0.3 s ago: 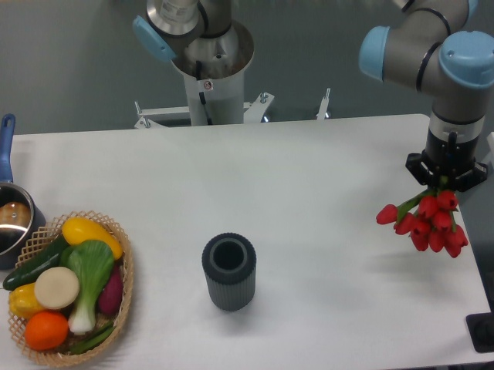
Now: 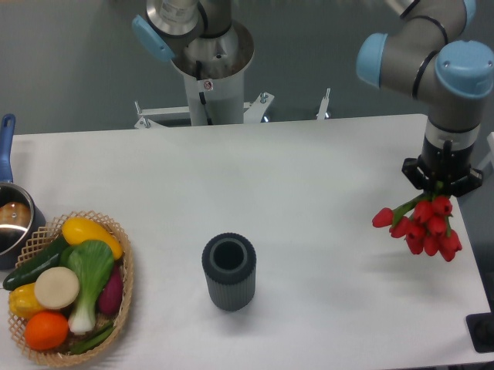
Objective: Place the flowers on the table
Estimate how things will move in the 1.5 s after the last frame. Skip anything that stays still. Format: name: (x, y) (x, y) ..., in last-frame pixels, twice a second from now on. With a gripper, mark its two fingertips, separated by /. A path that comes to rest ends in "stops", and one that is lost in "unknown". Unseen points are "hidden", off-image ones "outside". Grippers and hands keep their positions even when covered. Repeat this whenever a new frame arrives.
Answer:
red tulip bouquet: (425, 221) (387, 238) (345, 255) (337, 268)
black robot gripper: (434, 189)/(445, 191) (400, 208)/(411, 210) (359, 225)/(370, 227) (340, 228)/(384, 244)

